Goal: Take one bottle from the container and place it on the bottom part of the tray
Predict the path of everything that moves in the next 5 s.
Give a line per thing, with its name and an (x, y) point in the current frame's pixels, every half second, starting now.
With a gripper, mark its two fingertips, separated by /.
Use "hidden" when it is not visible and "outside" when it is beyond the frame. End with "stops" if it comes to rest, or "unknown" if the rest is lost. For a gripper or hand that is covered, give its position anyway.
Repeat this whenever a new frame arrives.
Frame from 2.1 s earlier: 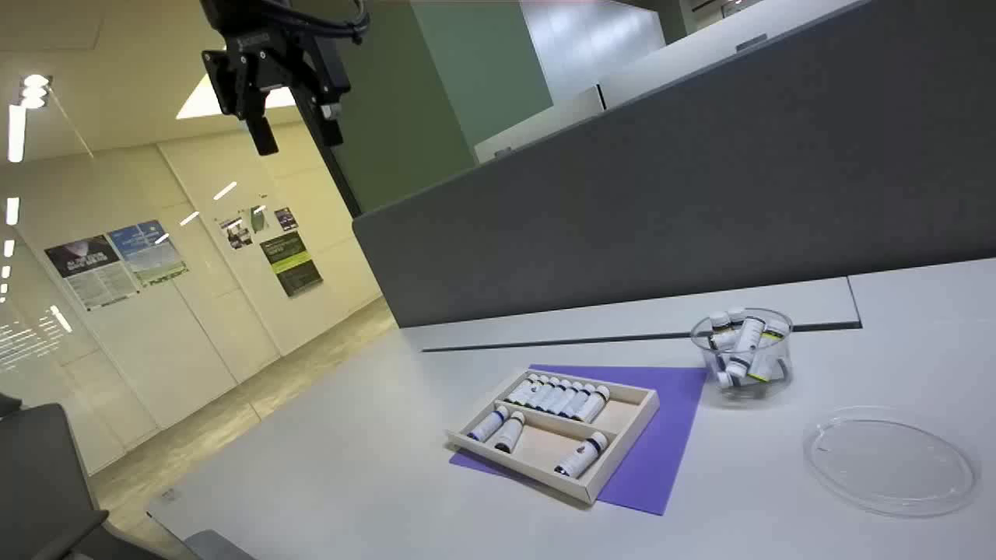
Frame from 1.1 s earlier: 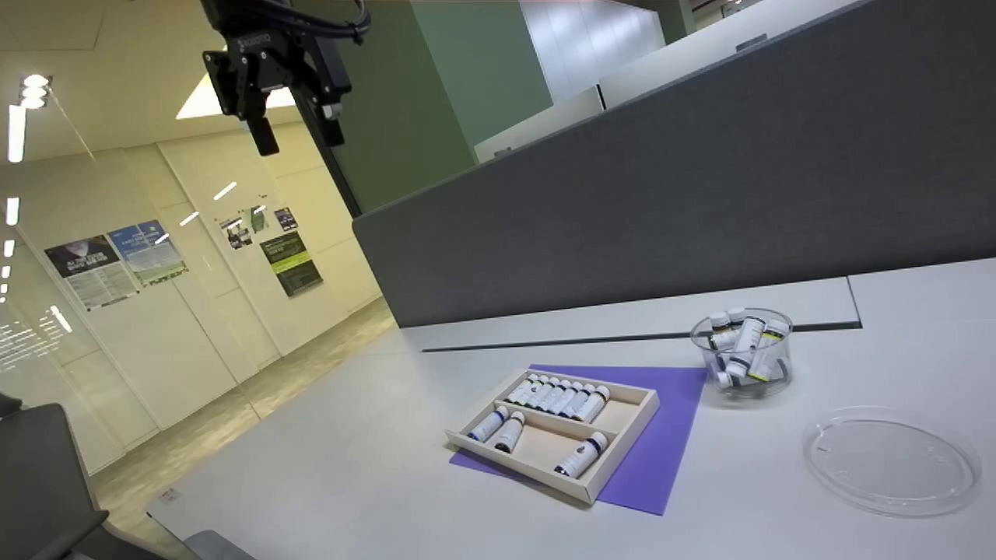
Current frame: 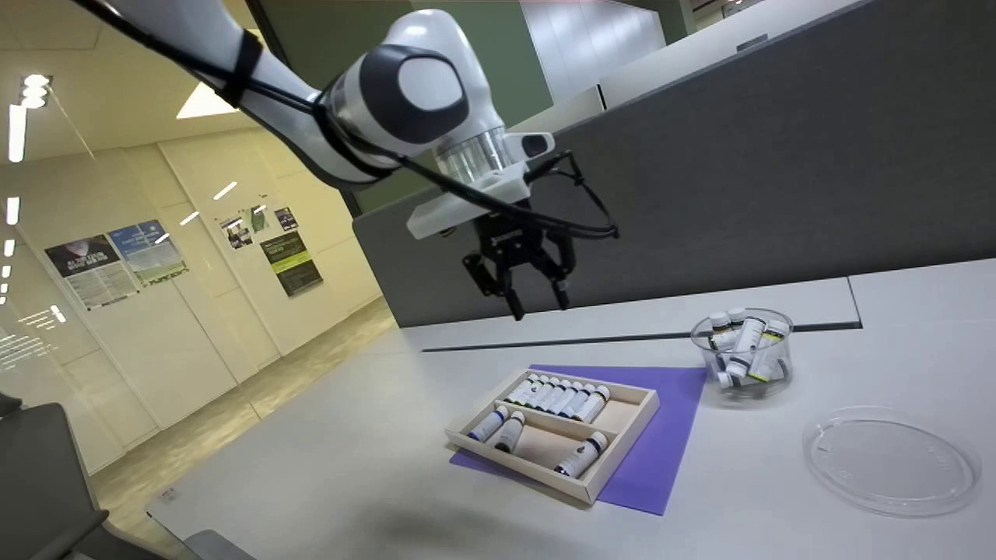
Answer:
gripper: (557, 307)/(519, 316) (708, 260)/(642, 284) (772, 285)/(695, 299) (778, 297)/(702, 299) (745, 311)/(678, 307) (747, 313)/(680, 308) (761, 321)/(691, 314) (761, 328)/(691, 319) (762, 344)/(692, 331) (764, 341)/(694, 324) (778, 335)/(706, 316)

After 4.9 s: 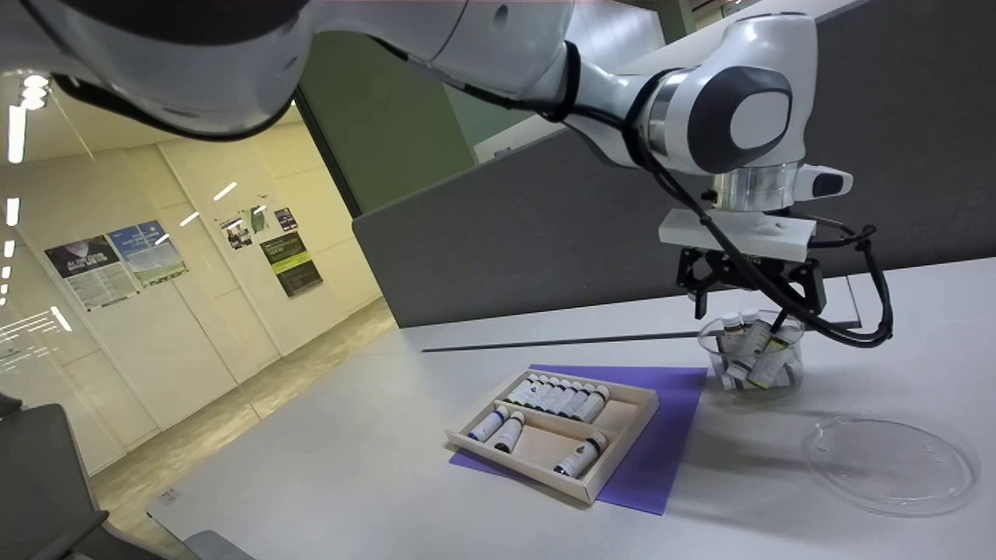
gripper: (775, 336)/(703, 317) (782, 335)/(708, 316) (779, 341)/(735, 331) (776, 345)/(735, 337) (740, 343)/(740, 343) (712, 334)/(689, 330) (729, 294)/(665, 291) (794, 294)/(710, 295) (806, 321)/(724, 322) (776, 321)/(701, 323) (777, 331)/(701, 329)

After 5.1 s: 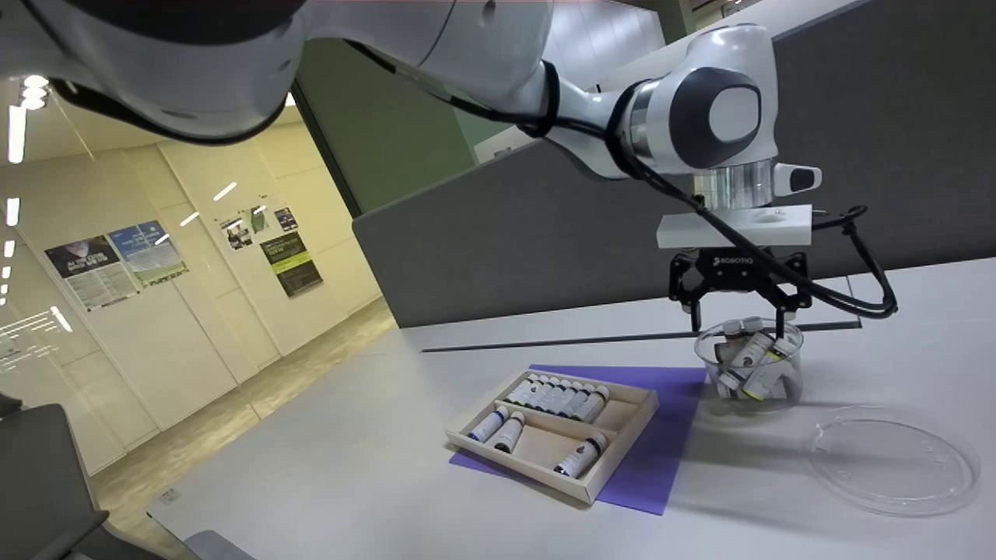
small white bottle: (745, 361) (730, 359) (722, 358) (717, 357) (717, 357) (711, 349) (681, 306) (644, 261) (534, 208) (494, 263) (488, 303)
gripper: (776, 335)/(700, 329) (757, 353)/(687, 328) (748, 361)/(682, 327) (732, 362)/(703, 342) (722, 359)/(710, 350) (732, 360)/(698, 336) (721, 341)/(705, 332) (651, 258)/(638, 250) (537, 196)/(527, 188) (501, 259)/(491, 251) (480, 307)/(470, 298)

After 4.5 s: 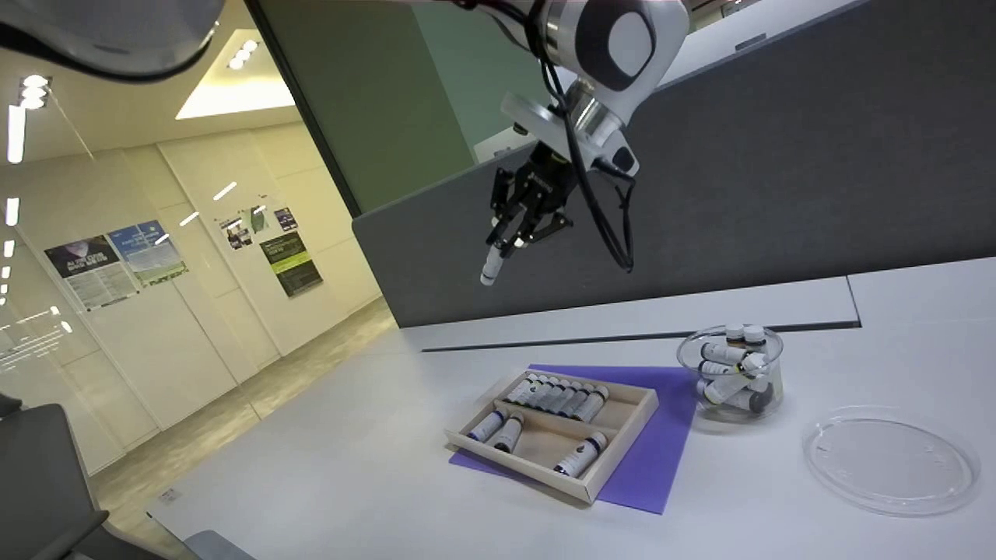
small white bottle: (495, 260) (489, 300) (482, 341) (515, 373) (531, 395) (531, 407) (532, 417) (540, 420) (548, 425) (552, 437) (556, 448)
gripper: (502, 254)/(492, 245) (481, 305)/(471, 296) (485, 325)/(472, 317) (518, 356)/(502, 351) (533, 382)/(518, 379) (529, 390)/(514, 387) (536, 407)/(521, 405) (546, 414)/(531, 412) (556, 406)/(528, 402) (567, 371)/(519, 366) (562, 377)/(549, 375)

